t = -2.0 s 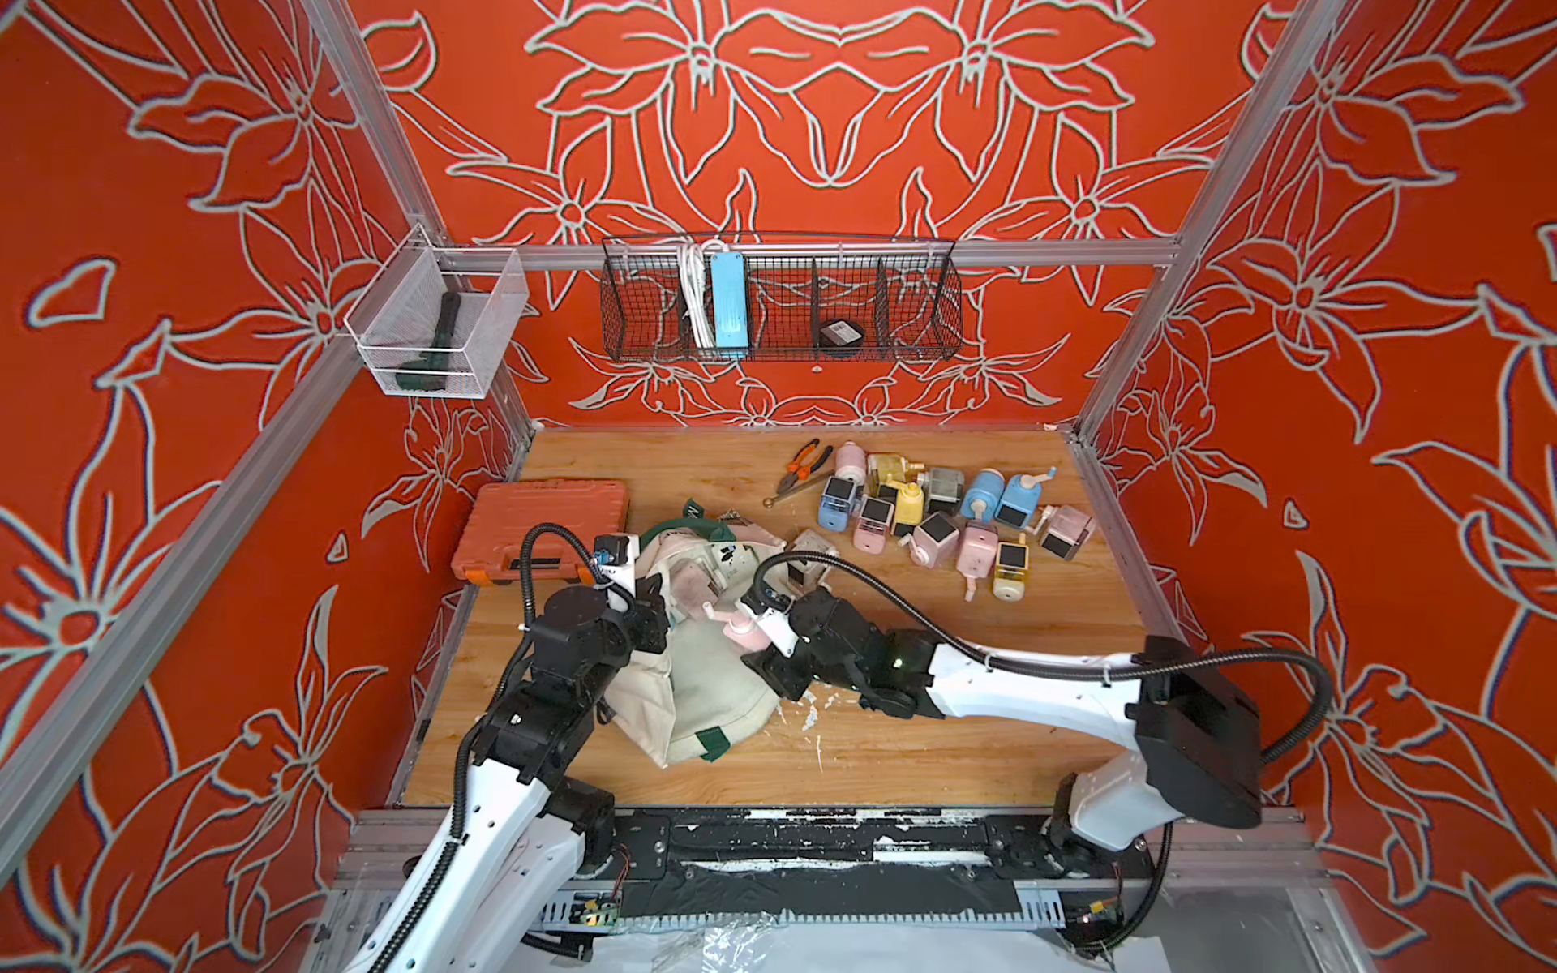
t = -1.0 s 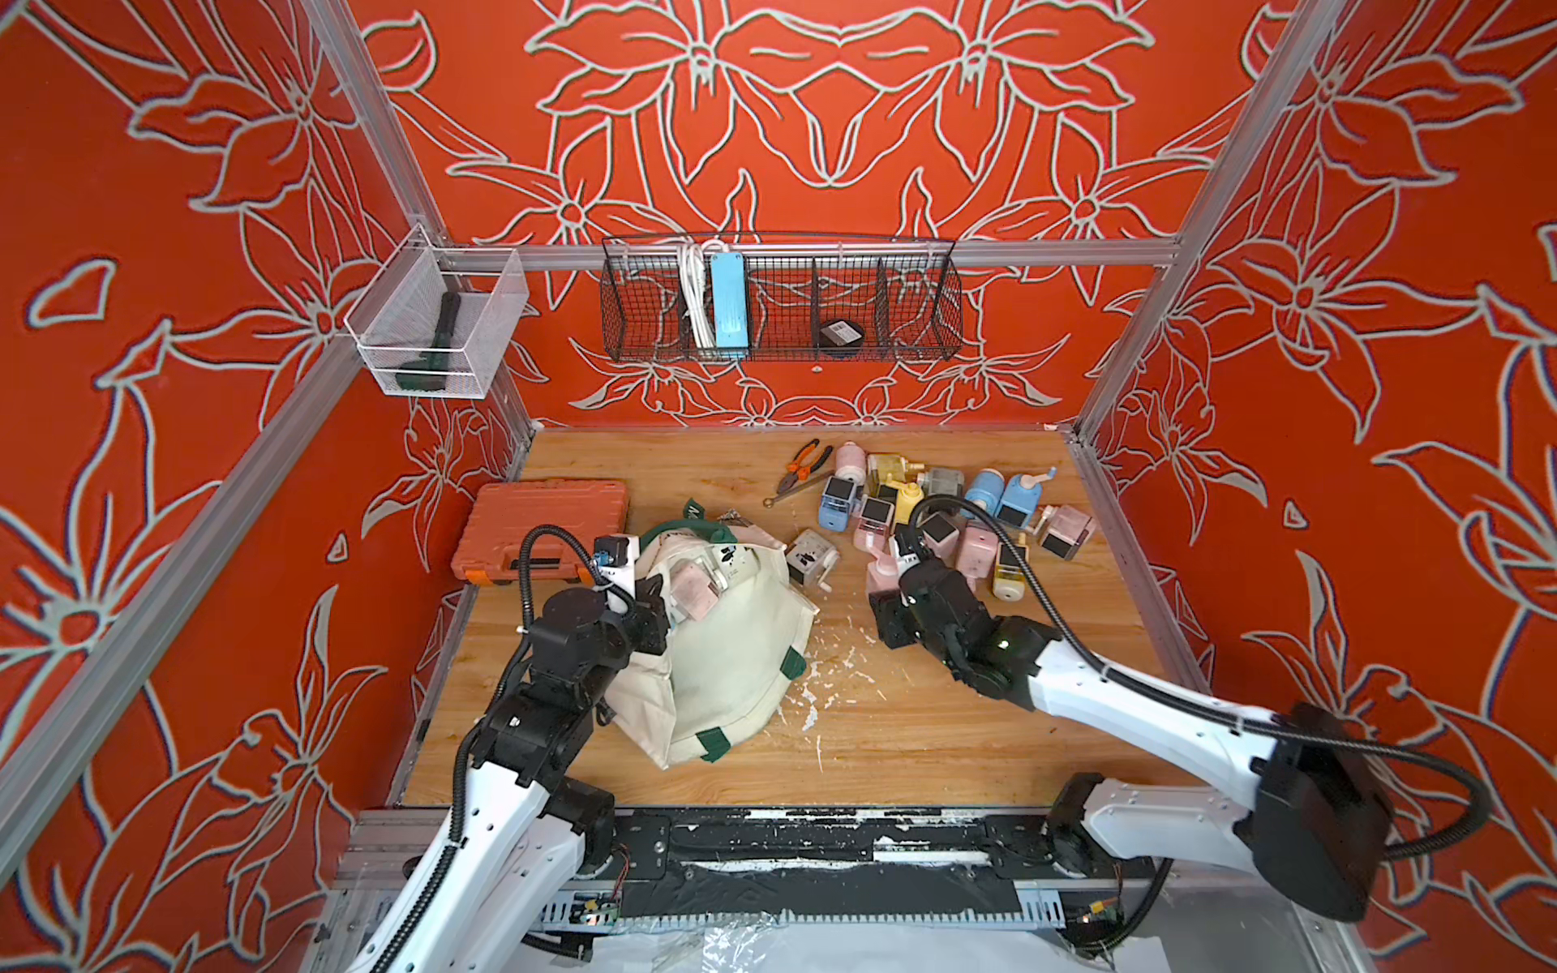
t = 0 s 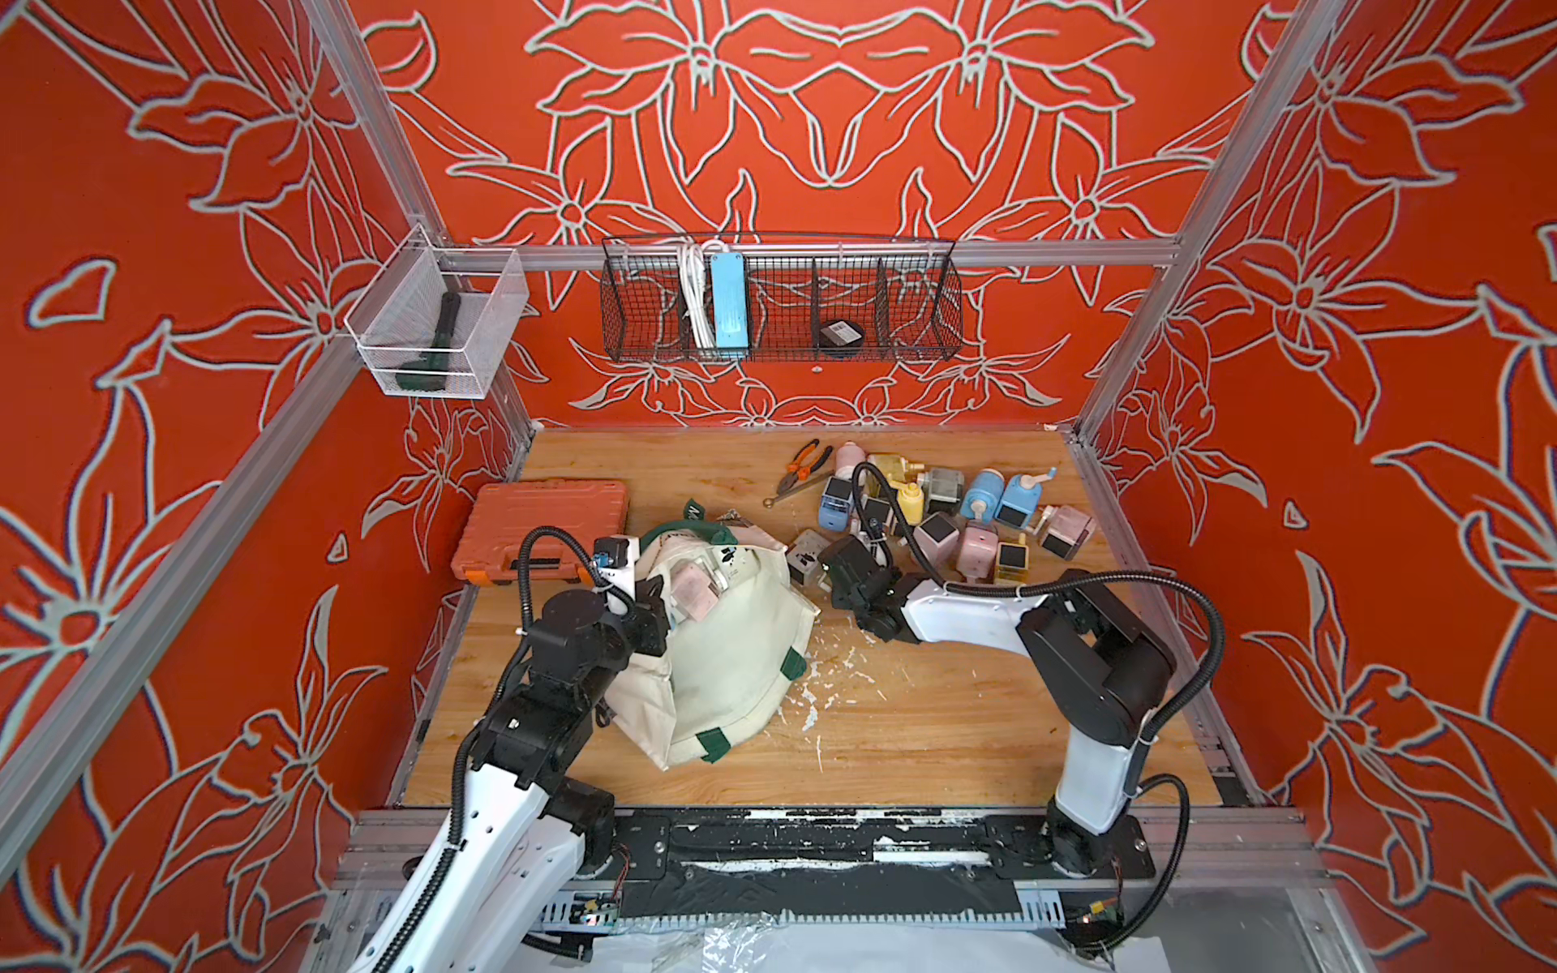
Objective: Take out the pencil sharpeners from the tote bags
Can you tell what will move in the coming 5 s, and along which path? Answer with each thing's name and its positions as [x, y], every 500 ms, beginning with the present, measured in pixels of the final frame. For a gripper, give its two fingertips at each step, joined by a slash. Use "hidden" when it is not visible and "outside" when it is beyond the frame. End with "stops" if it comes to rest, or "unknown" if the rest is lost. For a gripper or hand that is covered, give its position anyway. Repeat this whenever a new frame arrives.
pink pencil sharpener: [691, 586] [691, 586] [691, 586] [691, 586] [691, 586] [691, 586] [691, 586] [687, 586] [682, 586] [691, 596] [728, 614]
robot's right gripper: [845, 572]/[877, 574] [833, 568]/[875, 573] [828, 557]/[876, 562] [834, 582]/[874, 573] [736, 676]/[762, 644] [688, 656]/[725, 611] [685, 621]/[721, 575] [665, 611]/[697, 570] [672, 611]/[696, 580] [685, 623]/[709, 593] [721, 644]/[745, 613]

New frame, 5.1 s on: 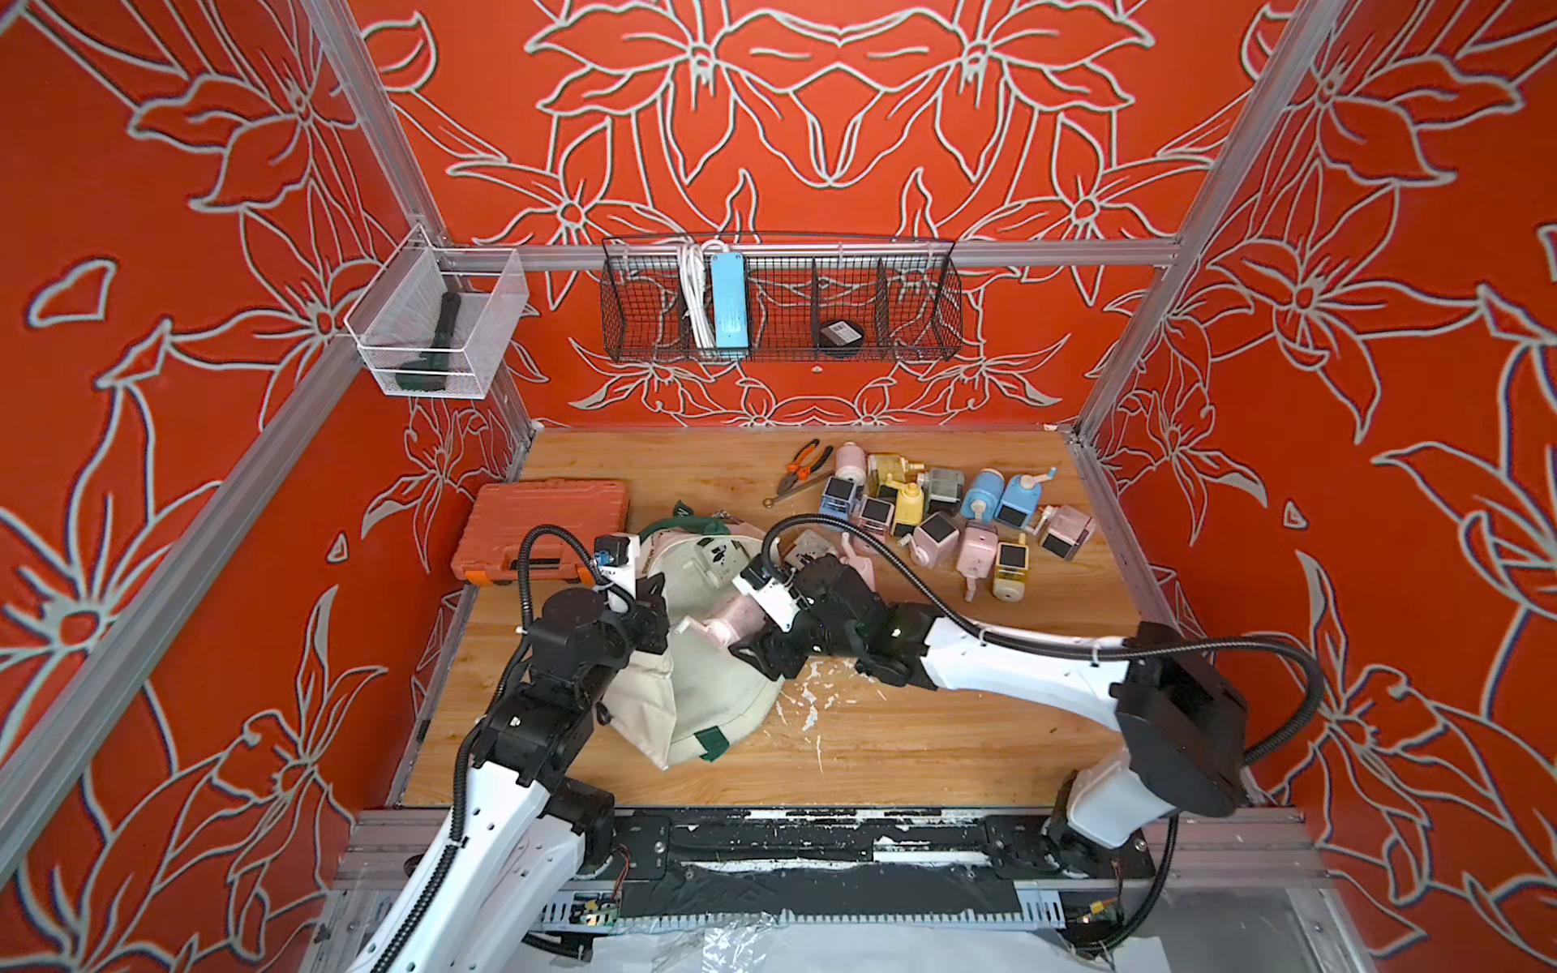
pink pencil sharpener: [737, 618] [786, 615] [879, 555] hidden hidden hidden hidden [895, 584] hidden hidden [895, 584]
robot's right gripper: [731, 648]/[754, 616] [782, 645]/[808, 615] [877, 571]/[917, 559] [911, 562]/[952, 561] [907, 578]/[947, 579] [891, 583]/[930, 585] [883, 590]/[921, 592] [877, 584]/[921, 587] [867, 545]/[906, 542] [777, 624]/[806, 594] [742, 669]/[764, 634]

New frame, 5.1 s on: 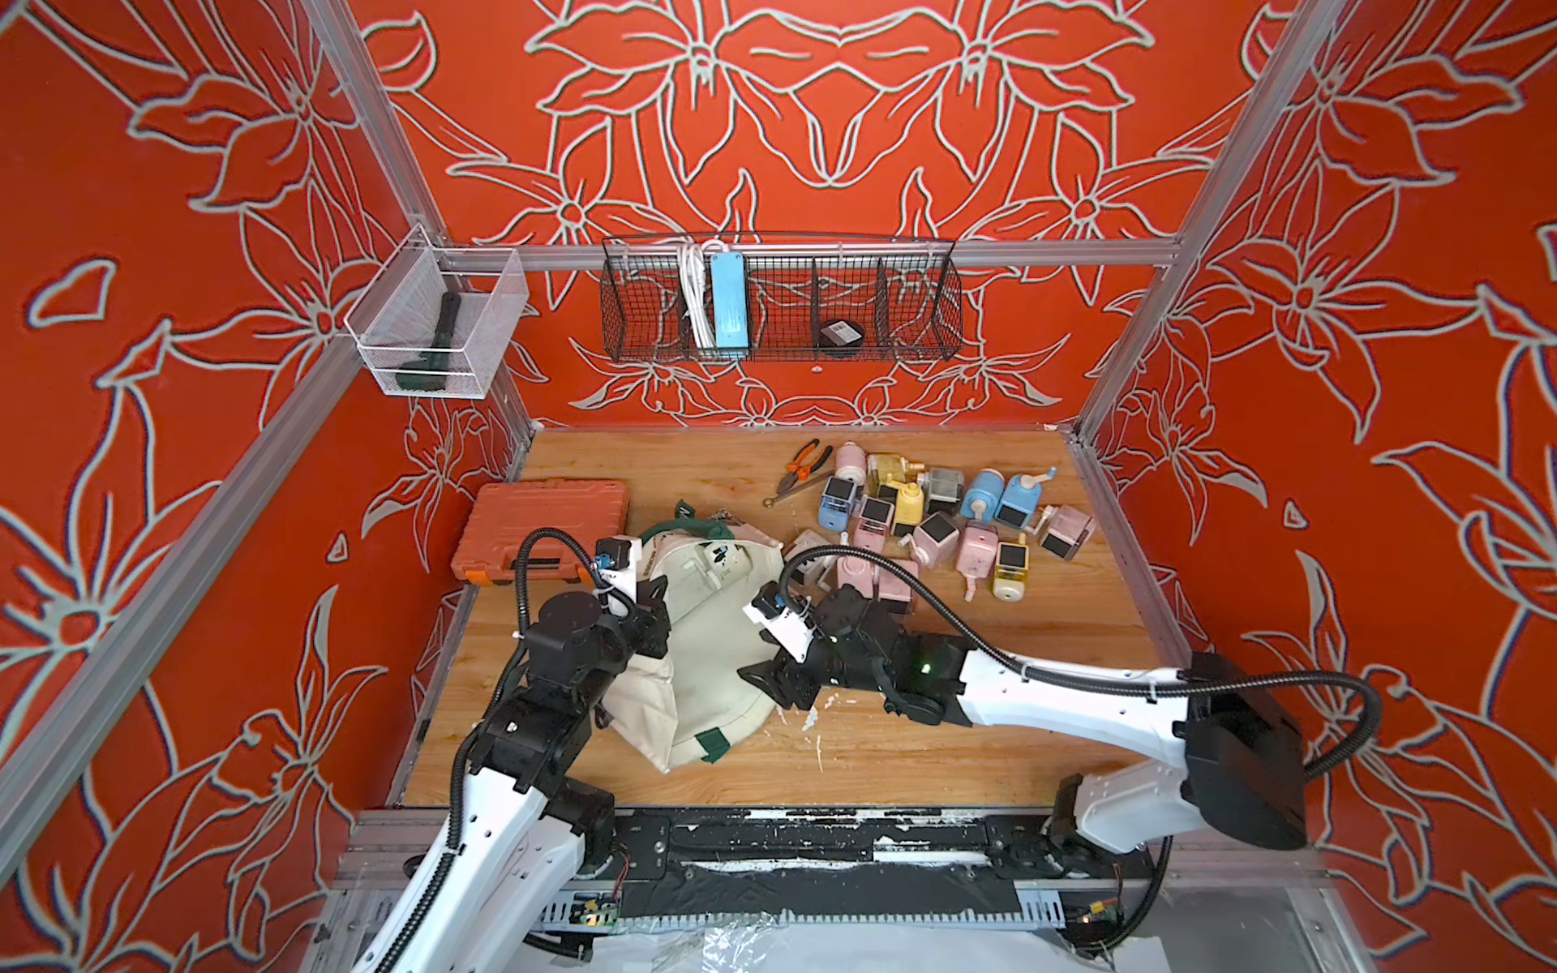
grey-green pencil sharpener: hidden hidden hidden hidden hidden hidden hidden [715, 676] [737, 679] [789, 685] [852, 693]
robot's left gripper: [664, 579]/[664, 579] [681, 592]/[681, 592] stops
robot's right gripper: [739, 675]/[759, 640] [691, 704]/[713, 657] [651, 725]/[671, 670] [649, 673]/[679, 635] [698, 665]/[731, 623] [653, 677]/[682, 628] [637, 679]/[667, 633] [681, 695]/[711, 646] [724, 708]/[754, 660] [784, 694]/[815, 646] [892, 617]/[927, 609]

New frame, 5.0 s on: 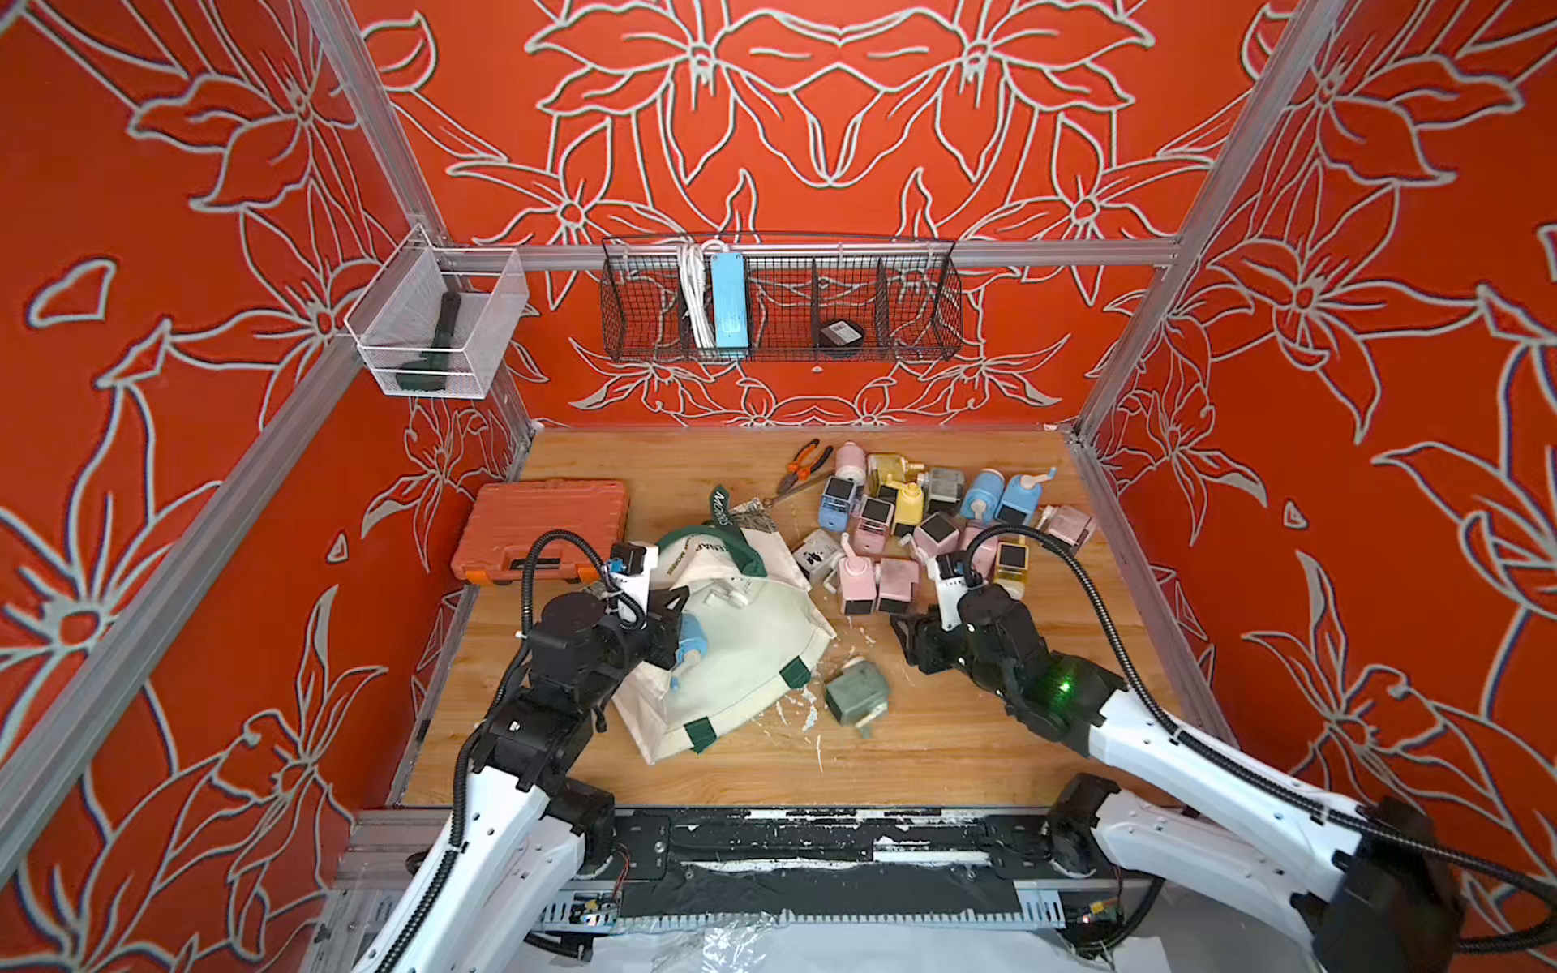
grey-green pencil sharpener: [856, 693] [856, 693] [858, 692] [883, 668] [923, 639] [943, 615] [948, 607] stops
robot's right gripper: [891, 619]/[926, 611] [838, 689]/[884, 662] [840, 705]/[893, 682] [866, 693]/[915, 678] [921, 654]/[972, 654] [932, 628]/[978, 638] [924, 597]/[979, 607] [806, 675]/[847, 646] [688, 700]/[732, 659] [666, 683]/[710, 641] [651, 674]/[692, 630]

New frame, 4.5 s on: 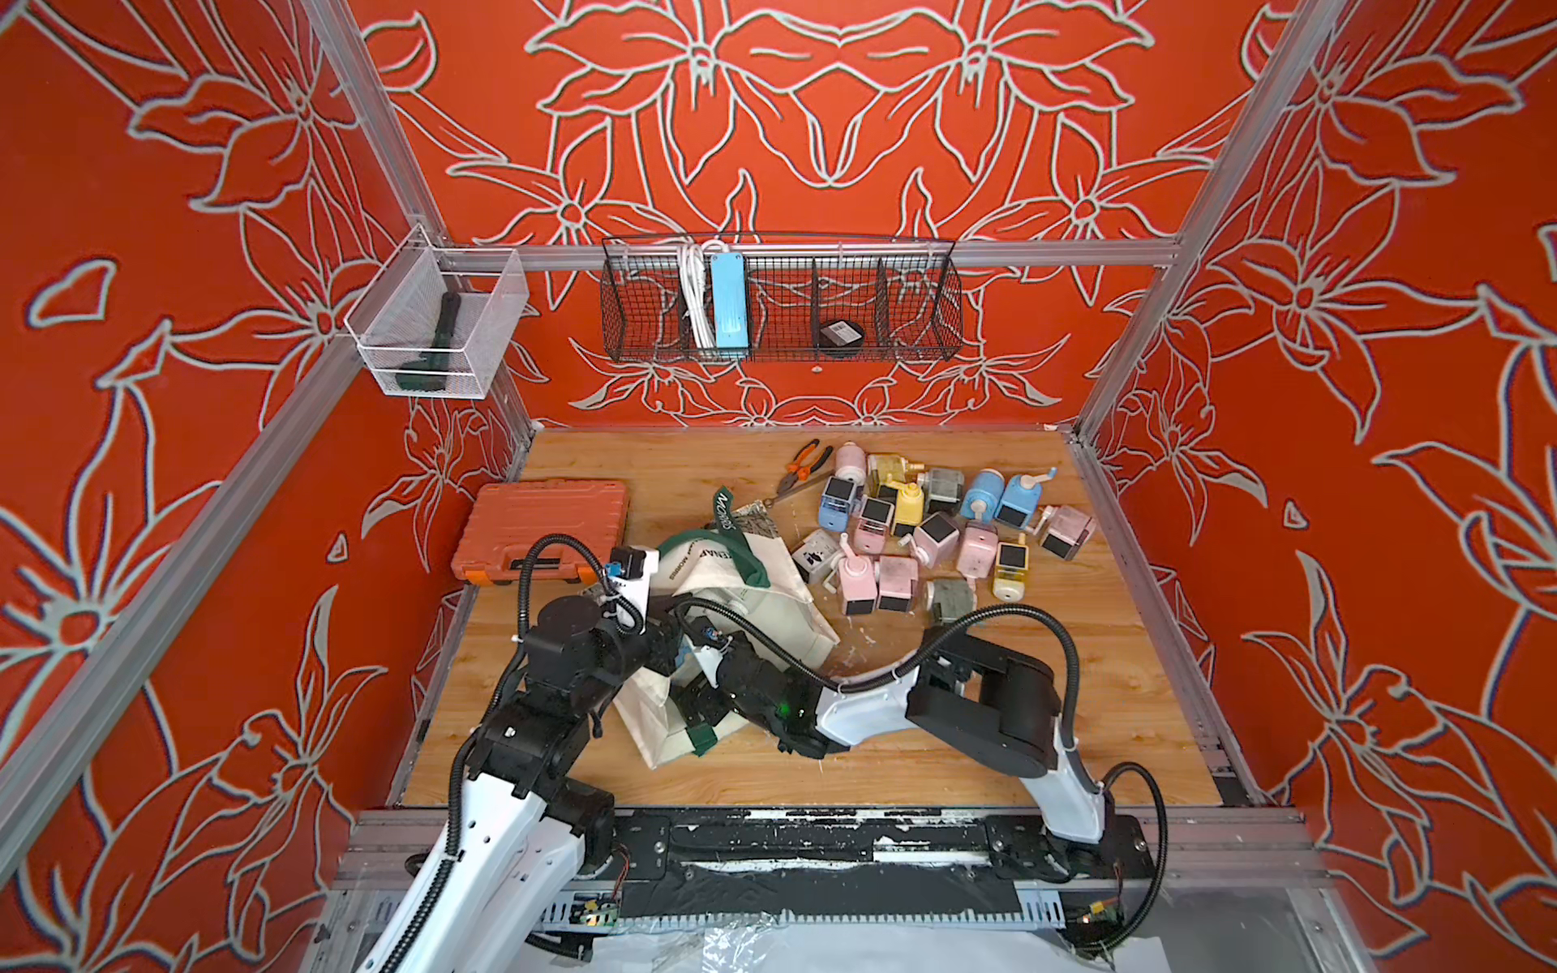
robot's right gripper: [665, 684]/[709, 642] [652, 673]/[693, 629] [648, 672]/[674, 630] [687, 680]/[704, 650] [674, 682]/[702, 630] [633, 669]/[662, 617] [652, 670]/[671, 628] [702, 668]/[731, 627] [711, 663]/[749, 619] [685, 643]/[723, 607] [713, 660]/[748, 623]

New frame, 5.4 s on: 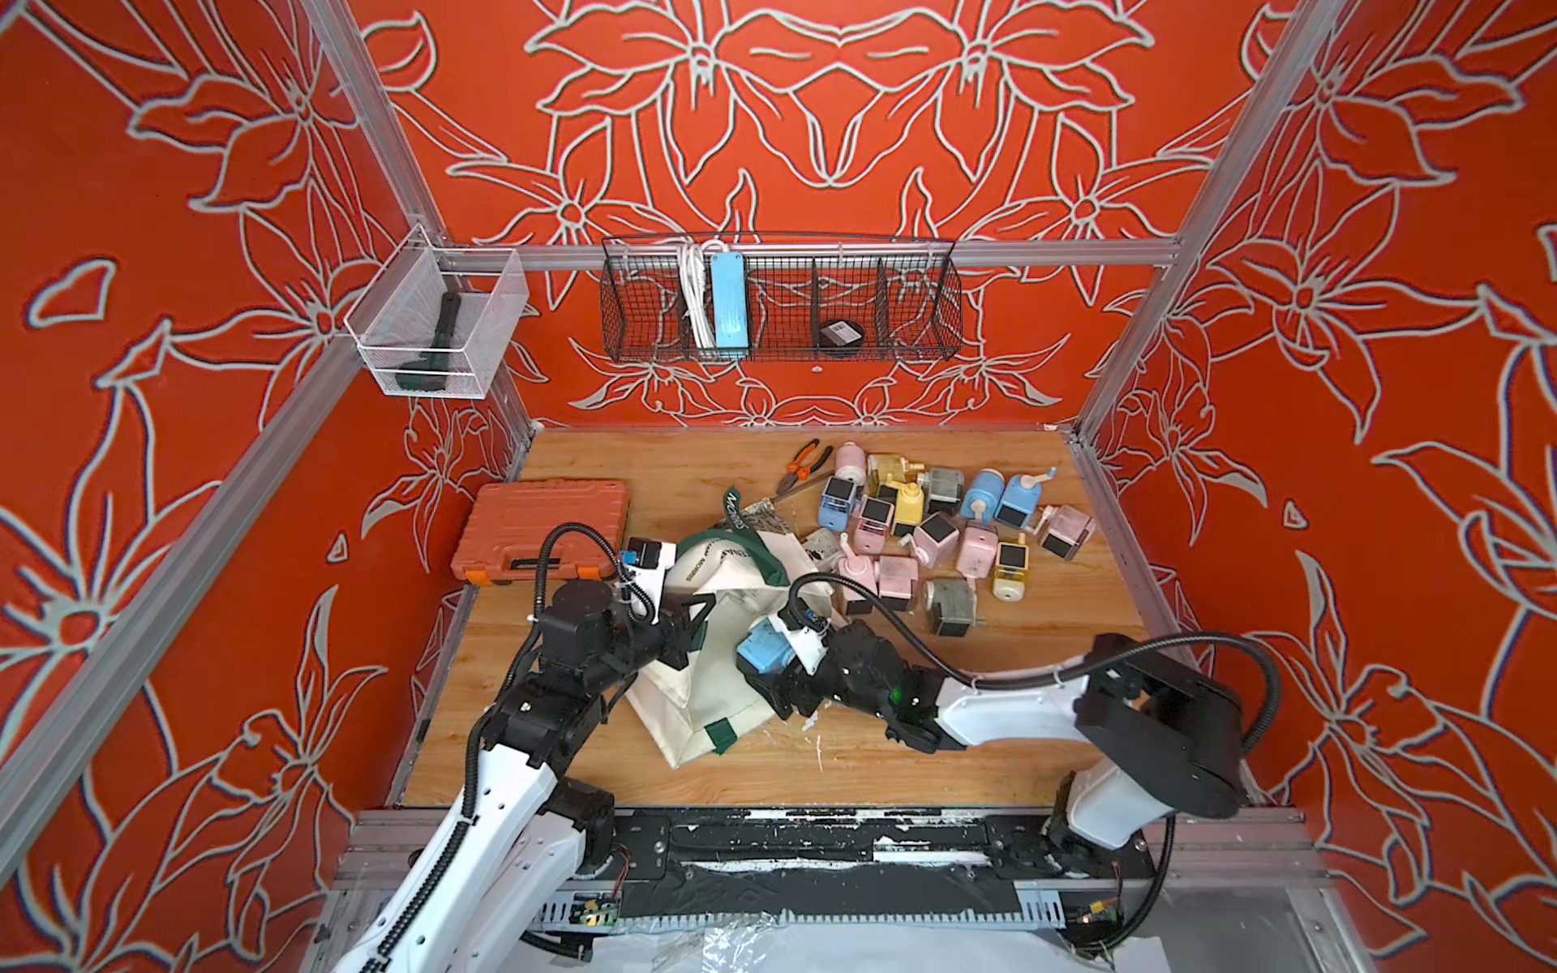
cream tote bag with green handles: [730, 640] [727, 637] [727, 637] [727, 637] [727, 637] [727, 637] [725, 639] [712, 627] stops
blue pencil sharpener: [766, 647] [820, 671] [907, 642] [920, 652] hidden [920, 652] stops
robot's right gripper: [747, 679]/[781, 638] [802, 707]/[834, 659] [887, 659]/[939, 645] [902, 665]/[957, 659] [892, 653]/[951, 645] [819, 695]/[852, 658] [735, 681]/[777, 644] [714, 587]/[763, 562] [659, 607]/[696, 576] [682, 613]/[708, 593] [764, 642]/[790, 622]

